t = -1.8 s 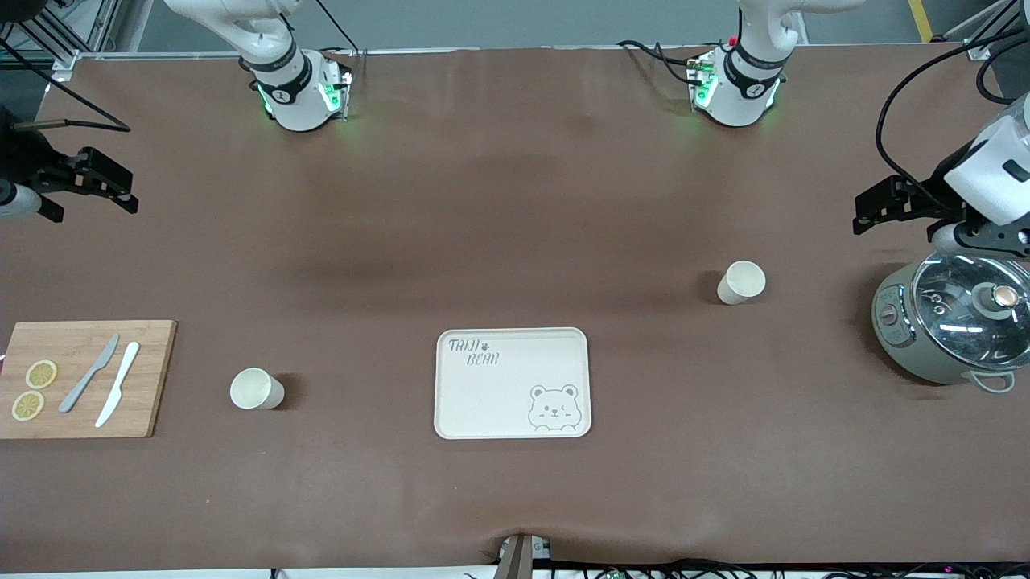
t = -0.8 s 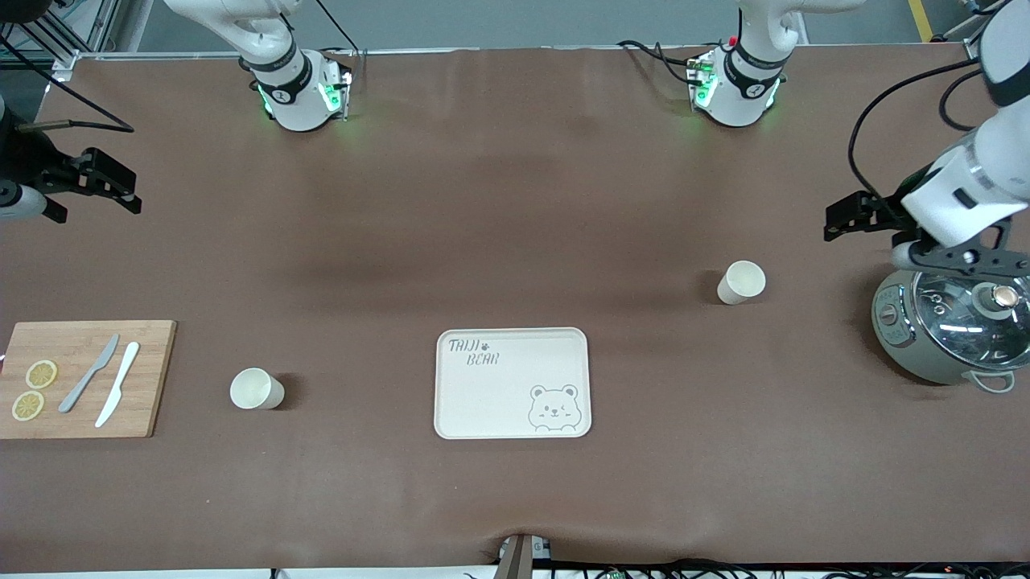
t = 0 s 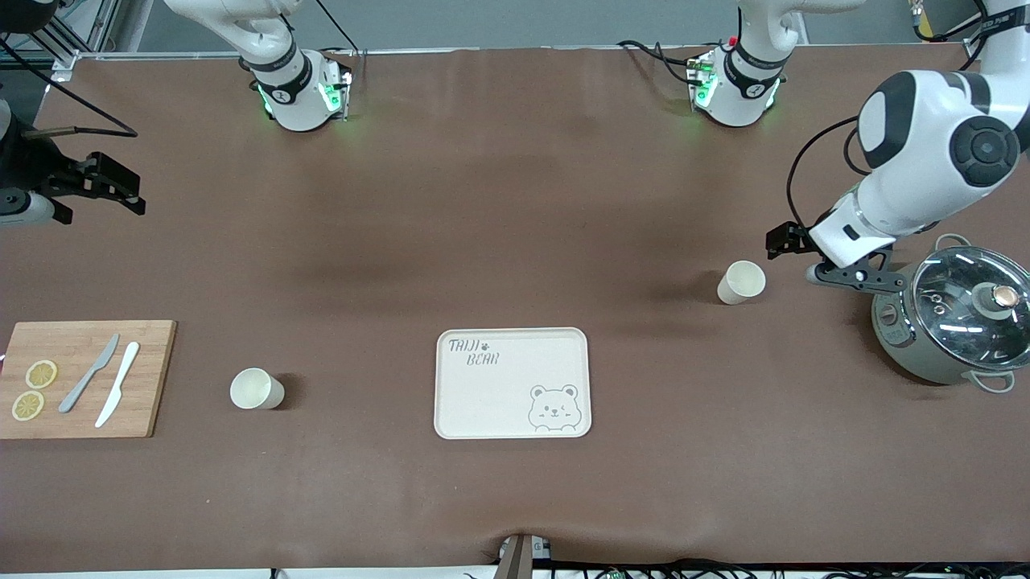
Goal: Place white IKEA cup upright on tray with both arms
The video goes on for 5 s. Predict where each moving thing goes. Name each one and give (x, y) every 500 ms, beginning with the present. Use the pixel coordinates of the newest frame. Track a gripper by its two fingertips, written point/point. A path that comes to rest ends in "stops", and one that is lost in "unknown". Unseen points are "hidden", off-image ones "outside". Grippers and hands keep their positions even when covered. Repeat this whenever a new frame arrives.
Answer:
white cup: (740, 281) (740, 281) (740, 282) (740, 283) (740, 287) (739, 291) (731, 297) (705, 305) (680, 313) (646, 333) (610, 355)
robot's left gripper: (772, 255)/(823, 263) (757, 256)/(804, 264) (754, 264)/(799, 272) (744, 283)/(788, 290) (739, 290)/(776, 297) (753, 295)/(759, 296) (752, 304)/(754, 304) (738, 307)/(740, 307) (698, 315)/(701, 315) (640, 343)/(642, 343) (614, 371)/(616, 370)
robot's right gripper: (75, 218)/(142, 209) (74, 219)/(141, 210) (74, 225)/(141, 217) (81, 244)/(147, 236) (114, 314)/(174, 306) (147, 357)/(201, 351) (168, 381)/(217, 377) (183, 391)/(229, 389) (189, 395)/(234, 392) (200, 396)/(245, 392) (208, 389)/(251, 383)

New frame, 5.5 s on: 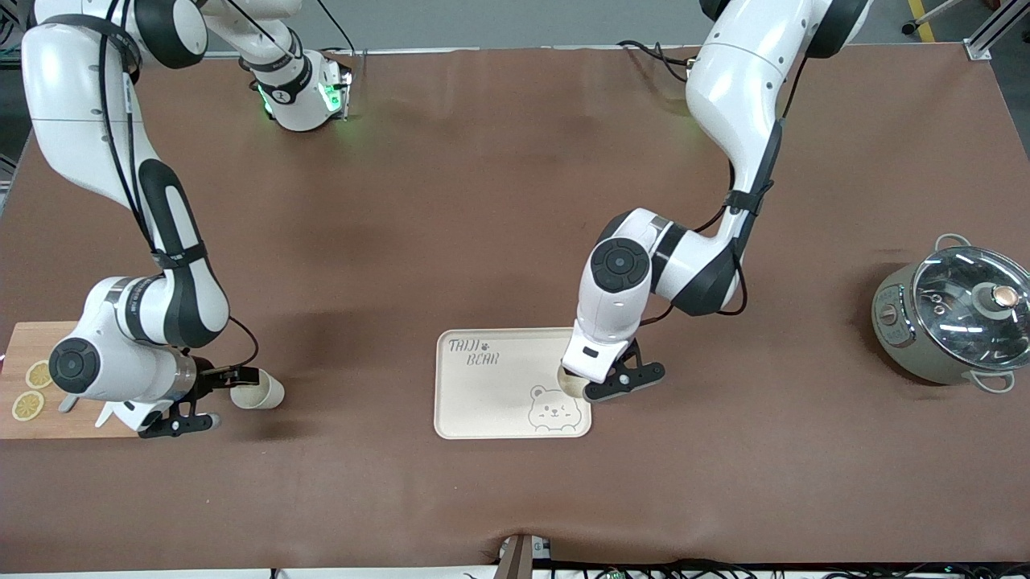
white cup: (576, 376) (562, 375) (548, 373) stops
white cup: (256, 389) (256, 389) (256, 389) (257, 386) (263, 382) (315, 368) (377, 360) (439, 352) (452, 356) (459, 363) (466, 369)
robot's left gripper: (593, 376)/(595, 375) (569, 370)/(571, 369) (561, 370)/(563, 369) (555, 369)/(557, 368) (555, 369)/(558, 368) (540, 377)/(571, 363) (619, 371)/(669, 356) (839, 357)/(898, 355) (881, 362)/(942, 358) (924, 273)/(994, 277) (906, 217)/(977, 221)
robot's right gripper: (212, 387)/(255, 380) (214, 393)/(257, 386) (226, 393)/(260, 387) (244, 391)/(246, 390) (249, 386)/(251, 386) (298, 367)/(300, 368) (393, 337)/(395, 338) (431, 346)/(432, 346) (452, 354)/(454, 355) (455, 365)/(456, 365) (456, 367)/(457, 368)

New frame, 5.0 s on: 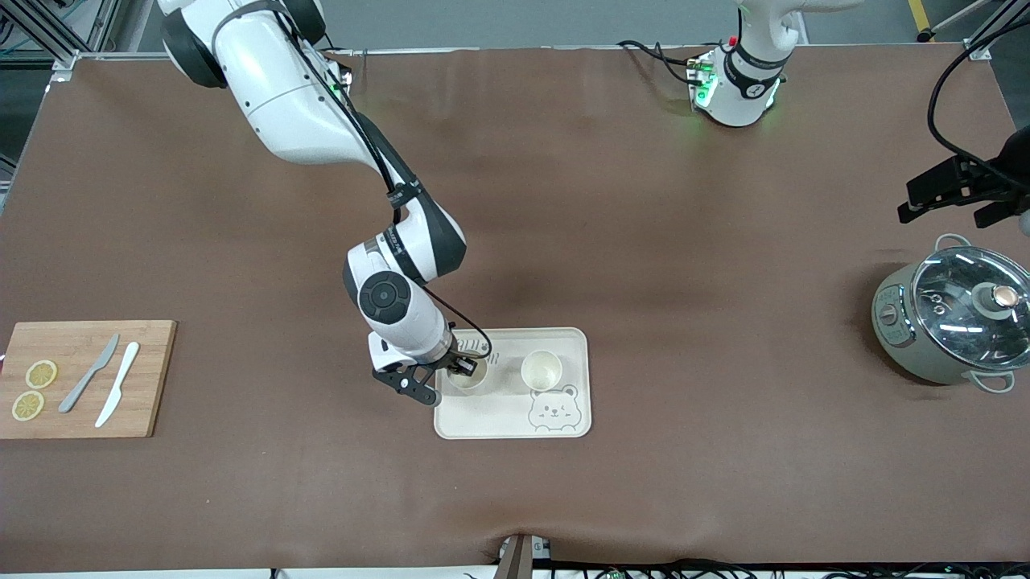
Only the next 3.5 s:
robot's left gripper: (903, 217)/(974, 222) (885, 230)/(953, 235) (903, 237)/(974, 240) (898, 225)/(971, 231) (901, 236)/(977, 241) (888, 252)/(961, 257) (882, 252)/(955, 258) (877, 255)/(949, 261)
robot's right gripper: (456, 367)/(457, 368) (443, 361)/(469, 374) (422, 334)/(464, 353) (349, 230)/(405, 245) (192, 132)/(257, 134) (56, 161)/(124, 158) (28, 177)/(94, 178) (26, 178)/(92, 179)

